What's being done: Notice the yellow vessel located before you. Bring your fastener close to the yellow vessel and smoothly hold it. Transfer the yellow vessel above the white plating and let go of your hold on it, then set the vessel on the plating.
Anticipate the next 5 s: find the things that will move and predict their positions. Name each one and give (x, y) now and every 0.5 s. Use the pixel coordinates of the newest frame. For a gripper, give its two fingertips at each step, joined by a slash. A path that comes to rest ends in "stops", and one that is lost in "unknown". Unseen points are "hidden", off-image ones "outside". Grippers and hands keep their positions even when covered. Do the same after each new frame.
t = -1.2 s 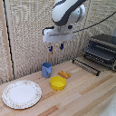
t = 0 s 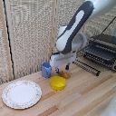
yellow plastic bowl: (58, 83) (58, 83) (58, 83) (58, 83) (57, 80) (53, 72) (43, 66) (30, 69) (22, 78) (21, 86) (22, 90)
gripper: (68, 69)/(60, 71) (71, 80)/(62, 83) (71, 82)/(62, 85) (68, 83)/(65, 84) (64, 80)/(64, 80) (60, 69)/(60, 69) (52, 63)/(51, 63) (36, 65)/(36, 65) (28, 75)/(28, 75) (28, 83)/(28, 83) (28, 86)/(28, 86)

